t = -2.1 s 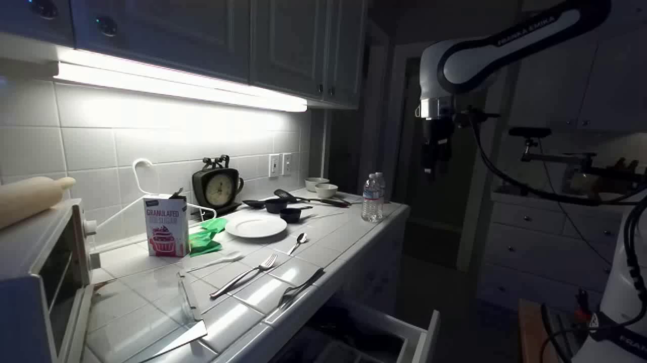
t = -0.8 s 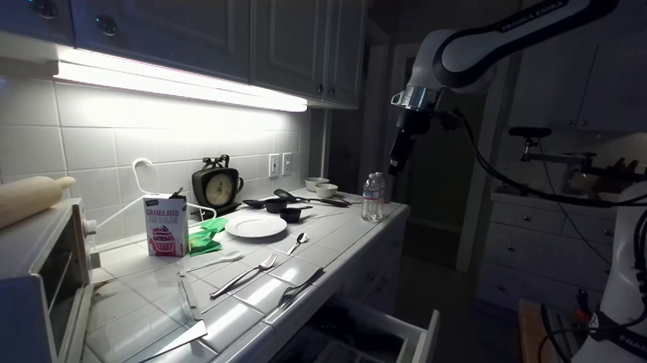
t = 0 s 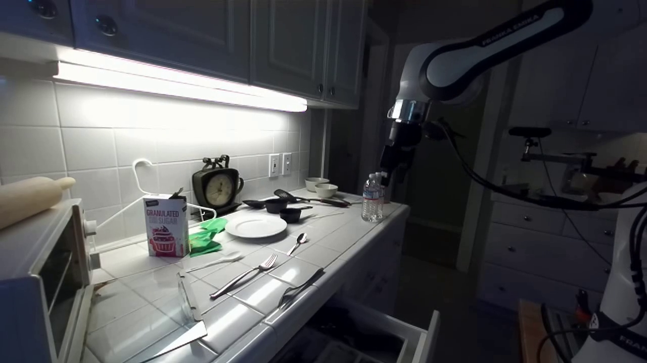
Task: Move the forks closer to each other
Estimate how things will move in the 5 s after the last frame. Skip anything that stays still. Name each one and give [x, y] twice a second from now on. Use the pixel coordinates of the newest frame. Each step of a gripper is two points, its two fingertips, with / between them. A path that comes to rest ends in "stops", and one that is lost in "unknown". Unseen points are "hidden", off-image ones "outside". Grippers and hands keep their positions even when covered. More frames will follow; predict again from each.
gripper: [399, 182]/[385, 185] [383, 203]/[362, 207] [365, 217]/[344, 223] [365, 218]/[344, 223] [353, 236]/[328, 238] [341, 252]/[316, 254] [338, 261]/[313, 265] [334, 264]/[310, 267] [333, 265]/[308, 267] [325, 262]/[303, 267] [322, 260]/[303, 270]

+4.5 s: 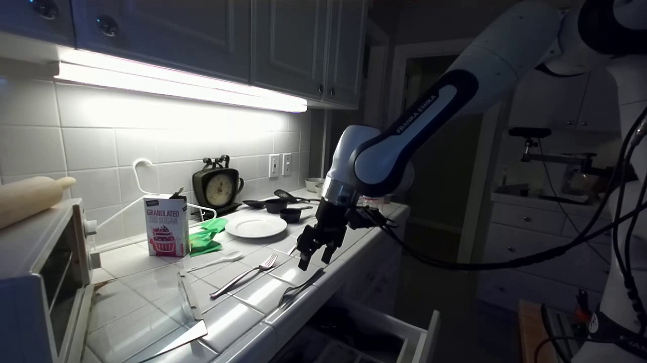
dark metal fork: [301, 286] [301, 286] [301, 286] [301, 286] [301, 286] [301, 286] [297, 275] [293, 265] [290, 259] [285, 255] [271, 250]
gripper: [324, 262]/[303, 268] [322, 260]/[303, 269] [316, 259]/[302, 271] [308, 263]/[305, 280] [304, 270]/[308, 289] [300, 276]/[303, 289] [298, 281]/[298, 283] [294, 265]/[294, 266] [288, 261]/[288, 262] [285, 258]/[285, 259] [265, 253]/[266, 254]

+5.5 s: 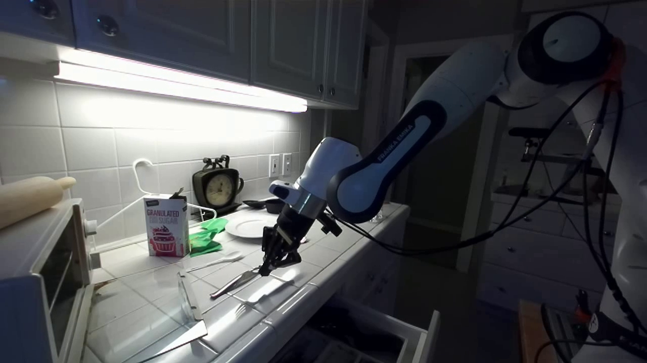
gripper: [263, 273]/[264, 274] [265, 275]/[266, 276] [267, 280]/[268, 281] [261, 269]/[271, 283] [254, 250]/[268, 276] [256, 248]/[264, 274] [256, 247]/[263, 273] [266, 242]/[267, 265] [257, 253]/[257, 276] [249, 265]/[249, 278] [247, 266]/[247, 269]

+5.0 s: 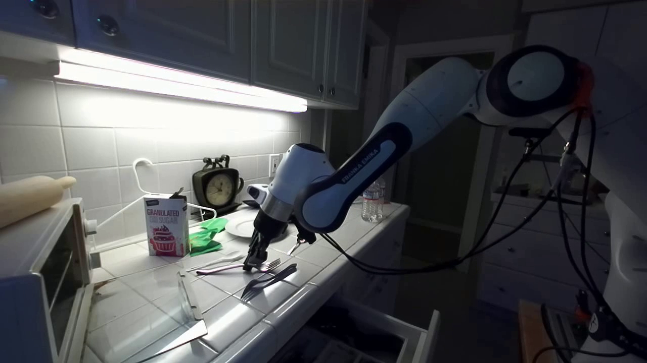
shiny silver fork: [239, 267] [239, 264] [241, 261] [251, 261] [263, 262] [270, 263] [278, 266] [279, 279] stops
gripper: [247, 266]/[247, 269] [247, 263]/[247, 266] [249, 260]/[249, 263] [262, 259]/[263, 262] [271, 260]/[272, 263] [278, 261]/[280, 263] [285, 262]/[287, 265] [286, 274]/[289, 276] [283, 273]/[287, 277] [275, 263]/[291, 278] [281, 243]/[296, 265]

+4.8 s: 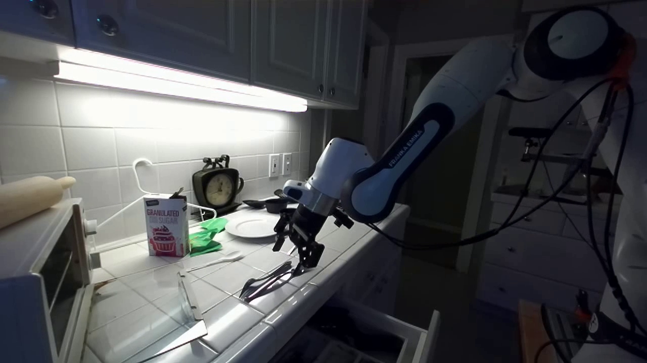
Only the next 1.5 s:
gripper: [276, 251]/[295, 274] [289, 234]/[297, 256] [298, 237]/[294, 257] [301, 239]/[283, 255]

